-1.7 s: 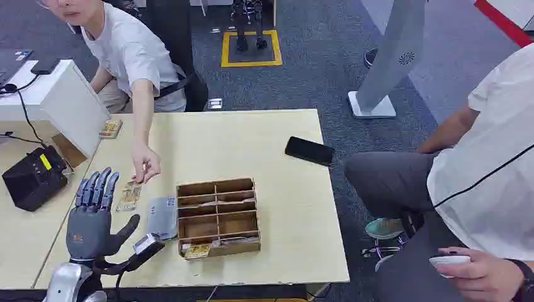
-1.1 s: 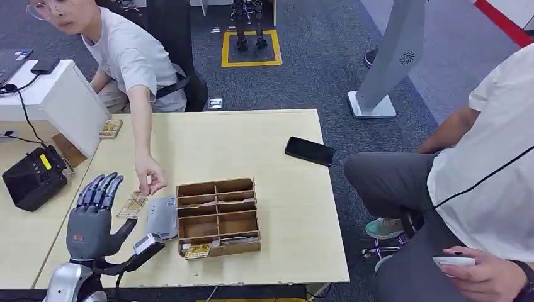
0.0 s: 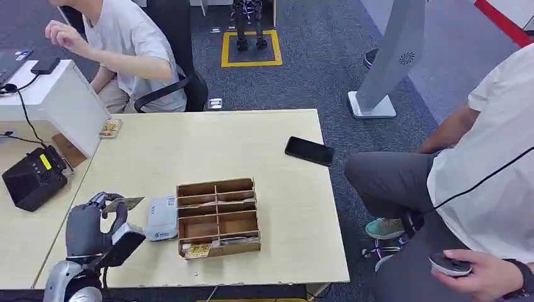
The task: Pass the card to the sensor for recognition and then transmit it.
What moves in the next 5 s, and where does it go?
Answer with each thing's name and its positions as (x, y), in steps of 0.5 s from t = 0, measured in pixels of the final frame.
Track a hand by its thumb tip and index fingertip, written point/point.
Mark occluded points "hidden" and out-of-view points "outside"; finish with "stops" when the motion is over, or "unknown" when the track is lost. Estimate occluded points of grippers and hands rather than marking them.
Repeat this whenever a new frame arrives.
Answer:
yellow printed card: (124, 205) (131, 210) (139, 215) (146, 214) (145, 204) (143, 198) (144, 202) (144, 206) (149, 211) (153, 216) (154, 211)
white handheld controller: (451, 265) (438, 262) (426, 258) (417, 256) (409, 262) (406, 268) (404, 269) (402, 269) (399, 272) (396, 276) (400, 264)
left robot hand: (123, 204)/(119, 198) (128, 209)/(125, 202) (133, 214)/(131, 206) (137, 213)/(136, 205) (136, 204)/(134, 196) (134, 199)/(132, 190) (136, 202)/(133, 195) (138, 206)/(135, 199) (141, 211)/(139, 202) (145, 215)/(142, 206) (146, 210)/(142, 201)
left person's right-side hand: (53, 41)/(47, 28) (31, 48)/(25, 37) (9, 55)/(4, 46) (4, 57)/(0, 49) (4, 58)/(0, 50) (4, 58)/(0, 50) (4, 58)/(0, 50) (4, 58)/(0, 50) (4, 58)/(0, 49) (4, 58)/(0, 49) (20, 60)/(16, 53)
human hand with watch on the right: (445, 253)/(432, 272) (433, 251)/(420, 269) (421, 249)/(408, 266) (413, 246)/(401, 264) (405, 251)/(395, 272) (401, 258)/(392, 278) (399, 259)/(390, 279) (397, 261)/(389, 280) (394, 264)/(386, 283) (390, 268)/(385, 287) (395, 254)/(387, 272)

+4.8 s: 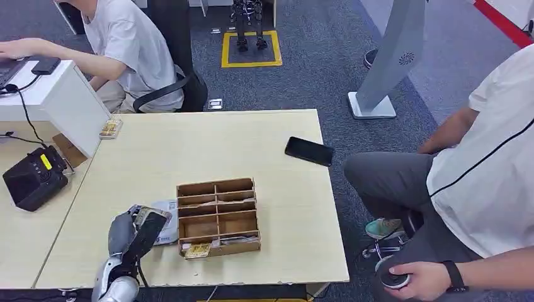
yellow printed card: (154, 218) (154, 201) (154, 184) (138, 140) (129, 108) (132, 104) (123, 102) (111, 106) (107, 124) (106, 131) (106, 132)
white handheld controller: (395, 279) (407, 241) (418, 204) (396, 183) (376, 181) (391, 186) (439, 184) (485, 173) (505, 159) (503, 157) (503, 166)
left robot hand: (145, 217)/(143, 208) (146, 201)/(141, 191) (147, 184)/(139, 175) (131, 142)/(121, 132) (126, 110)/(119, 100) (134, 107)/(130, 98) (131, 118)/(115, 80) (129, 134)/(100, 66) (138, 148)/(107, 78) (154, 173)/(134, 110) (165, 208)/(162, 151)
left person's right-side hand: (4, 58)/(0, 49) (45, 64)/(40, 59) (86, 71)/(81, 69) (123, 83)/(119, 87) (136, 94)/(135, 103) (141, 99)/(140, 110) (129, 98)/(127, 107) (113, 101)/(112, 109) (110, 117)/(112, 124) (108, 122)/(113, 129) (107, 122)/(113, 128)
human hand with watch on the right: (390, 270)/(385, 289) (402, 230)/(390, 247) (413, 190)/(396, 206) (392, 172)/(374, 182) (374, 174)/(355, 178) (397, 179)/(368, 186) (448, 177)/(414, 182) (490, 167)/(458, 167) (507, 153)/(481, 151) (504, 150)/(480, 148) (505, 160)/(483, 157)

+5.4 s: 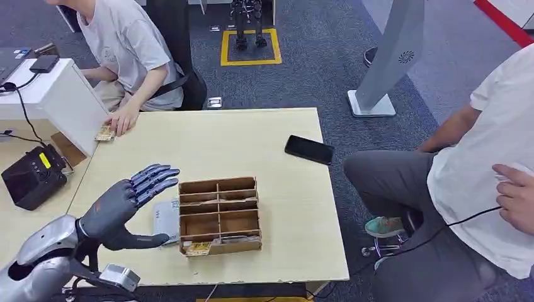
white handheld controller: (513, 175) (504, 181) (495, 186) (486, 192) (494, 197) (501, 203) (495, 197) (488, 192) (479, 190) (470, 190) (462, 190)
left robot hand: (168, 238)/(178, 181) (169, 240)/(180, 187) (169, 242)/(183, 193) (170, 244)/(185, 199) (162, 255)/(179, 210) (154, 265)/(174, 220) (155, 273)/(177, 229) (155, 281)/(180, 238) (160, 283)/(186, 241) (169, 279)/(194, 239) (178, 276)/(202, 237)
human hand with watch on the right: (516, 170)/(494, 167) (506, 176)/(484, 173) (497, 182)/(475, 180) (487, 188)/(466, 186) (495, 193)/(473, 191) (502, 199)/(480, 196) (496, 193)/(474, 190) (490, 187)/(469, 184) (482, 186)/(461, 182) (473, 186)/(453, 183) (464, 187)/(445, 184)

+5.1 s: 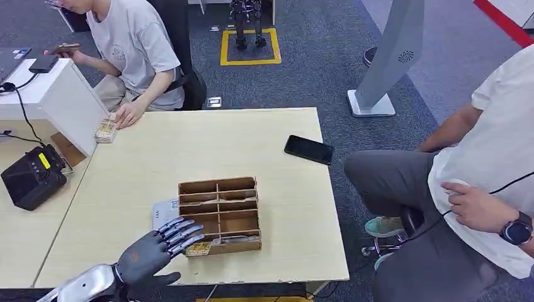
white handheld controller: (460, 190) (458, 188) (456, 186) (451, 189) (446, 192) (446, 192) (450, 187) (450, 184) (447, 186) (444, 187) (441, 188)
left robot hand: (179, 275)/(204, 237) (184, 273)/(207, 235) (187, 273)/(211, 235) (189, 273)/(212, 235) (190, 273)/(213, 234) (190, 271)/(212, 232) (189, 269)/(210, 230) (189, 269)/(209, 230) (192, 271)/(212, 231) (195, 272)/(215, 231) (198, 273)/(217, 232)
left person's left-side hand: (64, 45)/(48, 53) (65, 45)/(48, 52) (66, 44)/(48, 52) (65, 44)/(48, 51) (63, 43)/(48, 50) (67, 43)/(49, 51) (68, 44)/(52, 52) (68, 45)/(52, 53) (72, 44)/(55, 53) (76, 44)/(58, 53) (79, 44)/(62, 53)
human hand with watch on the right: (462, 187)/(443, 184) (461, 184)/(443, 181) (458, 182)/(440, 180) (454, 185)/(435, 183) (449, 188)/(430, 186) (449, 188)/(429, 186) (452, 183)/(434, 181) (452, 180)/(434, 179) (449, 181)/(431, 180) (446, 183)/(427, 182) (444, 184)/(424, 183)

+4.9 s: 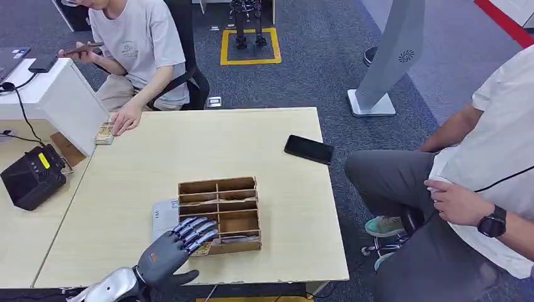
yellow printed card: (199, 249) (199, 249) (199, 249) (199, 249) (199, 249) (194, 250) (194, 247) (194, 247) (116, 191) (38, 136) (55, 120)
white handheld controller: (441, 188) (441, 188) (440, 189) (440, 190) (441, 191) (441, 194) (498, 174) hidden hidden (509, 169) (478, 181)
left robot hand: (198, 273)/(217, 232) (197, 272)/(217, 232) (197, 271)/(216, 231) (197, 270)/(216, 231) (198, 265)/(212, 235) (195, 254)/(200, 245) (195, 251)/(199, 244) (195, 252)/(200, 244) (118, 194)/(125, 186) (40, 137)/(49, 128) (59, 122)/(61, 112)
left person's right-side hand: (111, 123)/(113, 133) (111, 123)/(113, 133) (111, 123)/(113, 133) (111, 124)/(113, 133) (112, 124)/(113, 133) (112, 124)/(113, 133) (112, 124)/(113, 133) (109, 125)/(113, 133) (98, 105)/(96, 105) (86, 84)/(79, 77) (88, 92)/(83, 92)
left person's left-side hand: (79, 43)/(61, 53) (78, 47)/(64, 53) (77, 50)/(67, 53) (78, 56)/(72, 58) (81, 64)/(76, 65) (82, 68)/(77, 67) (79, 63)/(73, 63) (79, 63)/(73, 63) outside outside outside
human hand with watch on the right: (444, 184)/(425, 183) (443, 184)/(424, 184) (443, 185)/(423, 185) (443, 187)/(423, 187) (444, 188)/(425, 189) (444, 191)/(426, 192) (499, 171)/(476, 171) outside outside (517, 165)/(493, 169) (487, 177)/(460, 181)

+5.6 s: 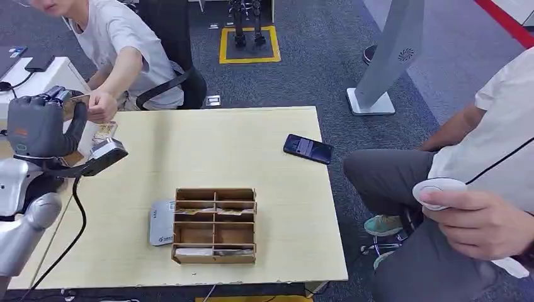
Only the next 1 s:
yellow printed card: (74, 100) (95, 124) (114, 131)
white handheld controller: (441, 194) (467, 228) hidden
left robot hand: (81, 104)/(76, 93) (95, 113)/(80, 79) (99, 124)/(73, 74)
left person's right-side hand: (90, 101)/(88, 111) (100, 113)/(98, 123) (118, 118)/(118, 127)
human hand with watch on the right: (451, 191)/(420, 196) (487, 223)/(453, 232) outside

